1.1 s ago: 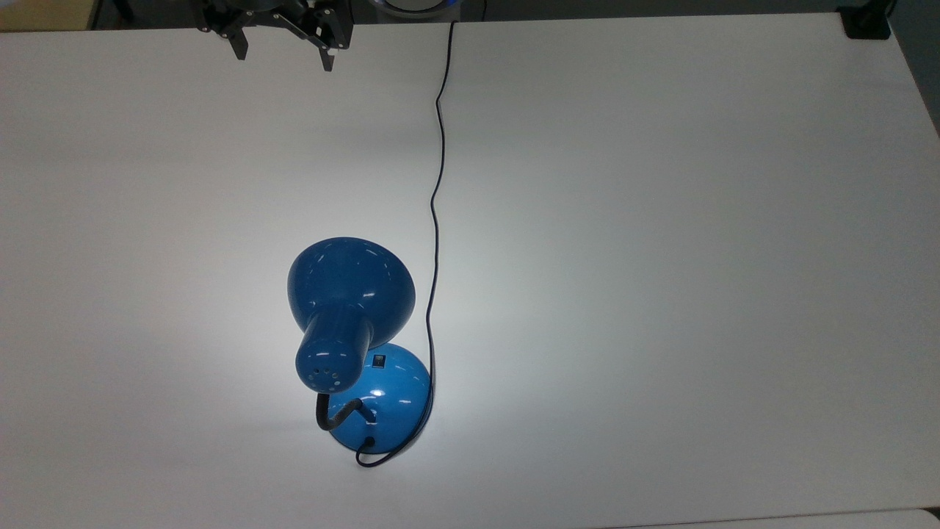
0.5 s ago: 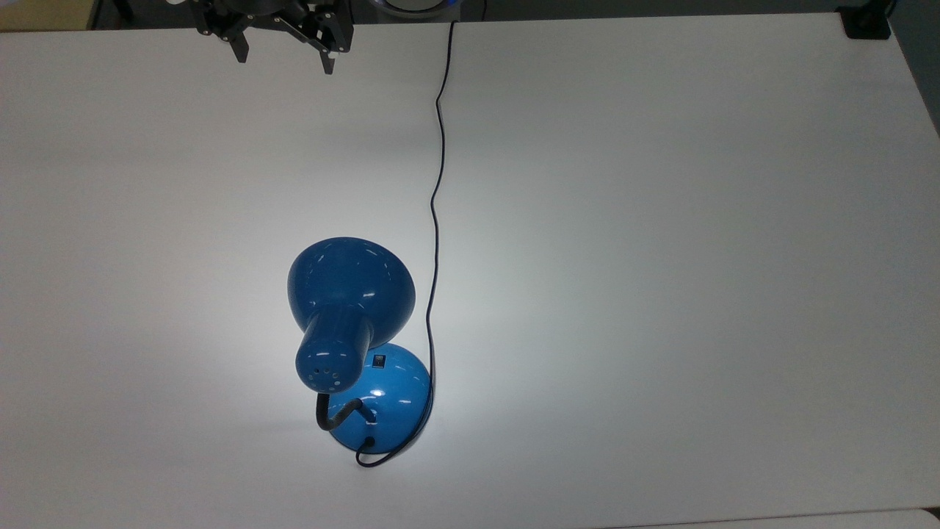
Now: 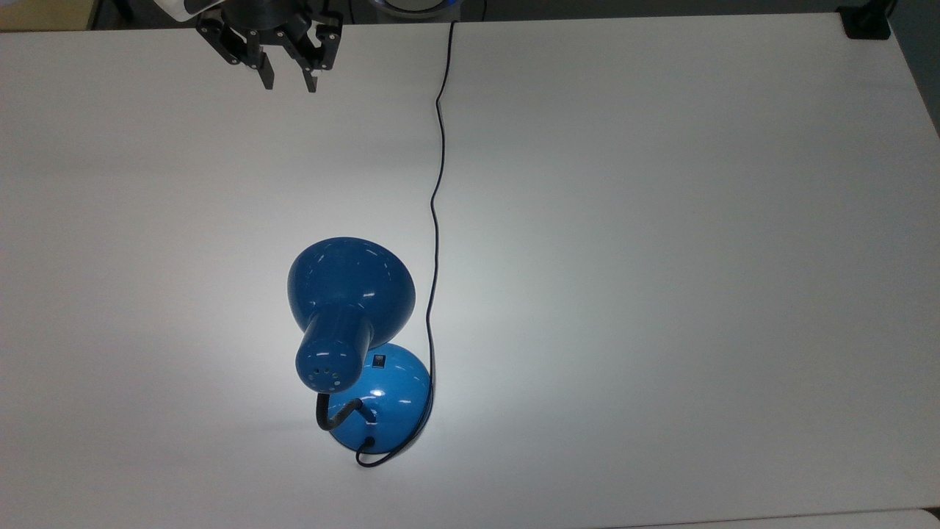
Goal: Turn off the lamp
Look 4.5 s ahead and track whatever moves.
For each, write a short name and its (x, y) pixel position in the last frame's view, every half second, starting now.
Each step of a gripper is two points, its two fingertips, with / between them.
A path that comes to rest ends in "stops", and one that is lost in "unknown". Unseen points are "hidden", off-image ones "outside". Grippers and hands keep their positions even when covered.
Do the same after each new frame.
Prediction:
gripper: (271, 84)/(313, 87) (313, 158)/(313, 158) (354, 283)/(355, 284) (368, 337)/(368, 337) (382, 361)/(382, 361) (393, 366)/(393, 366) (397, 365)/(397, 365) (388, 358)/(389, 358) (364, 227)/(374, 227) (281, 92)/(351, 99)

